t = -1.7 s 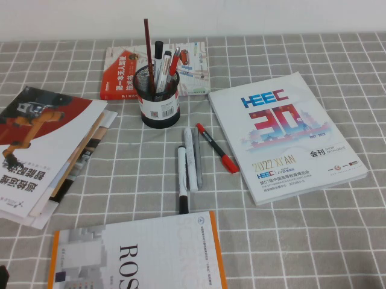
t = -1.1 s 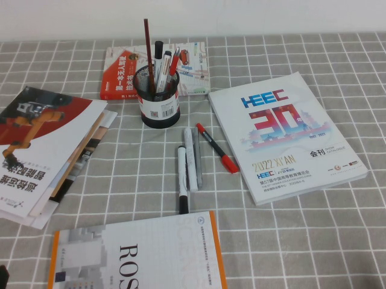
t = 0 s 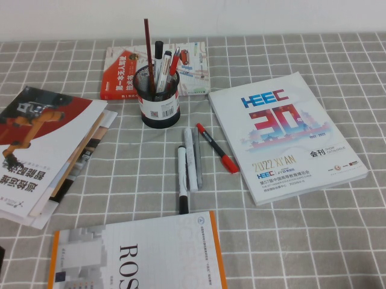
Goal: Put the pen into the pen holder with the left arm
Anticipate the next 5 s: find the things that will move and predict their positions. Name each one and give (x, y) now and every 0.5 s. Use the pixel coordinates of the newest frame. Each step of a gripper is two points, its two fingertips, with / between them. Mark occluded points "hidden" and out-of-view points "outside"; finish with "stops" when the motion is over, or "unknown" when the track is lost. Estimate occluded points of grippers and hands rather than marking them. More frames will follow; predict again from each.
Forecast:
white marker with black cap: (183, 179) (183, 179) (183, 179) (183, 179) (183, 179) (180, 180) (177, 180) (171, 172) (165, 135) (154, 84) (147, 60)
white paint marker: (191, 160) (191, 160) (191, 160) (191, 160) (191, 160) (192, 160) (193, 160) (204, 159) stops
gray pen: (198, 157) (198, 157) (198, 157) (198, 157) (198, 157) (199, 157) (199, 157) (210, 157) stops
robot's left gripper: outside (30, 222)/(30, 222) (90, 207)/(90, 207) (178, 186)/(178, 186) (185, 173)/(189, 175) (173, 169)/(187, 172) (173, 174)/(187, 177) (175, 174)/(181, 175) (169, 125)/(175, 127) (153, 73)/(160, 75) (131, 43)/(138, 43)

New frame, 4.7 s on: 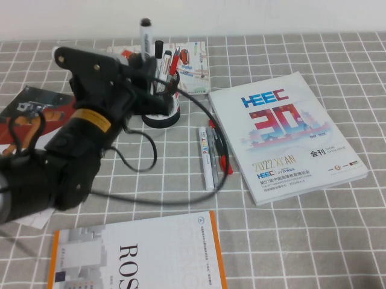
white marker with black cap: (148, 63) (146, 58) (143, 53) (144, 57) (148, 72) (146, 80) (143, 82) stops
robot's left gripper: (144, 59)/(151, 61) (136, 28)/(142, 29) (139, 34)/(144, 35) (143, 53)/(148, 53) (142, 55)/(149, 56) (137, 51)/(150, 52) (113, 6)/(116, 6) (54, 55)/(55, 55) outside outside outside

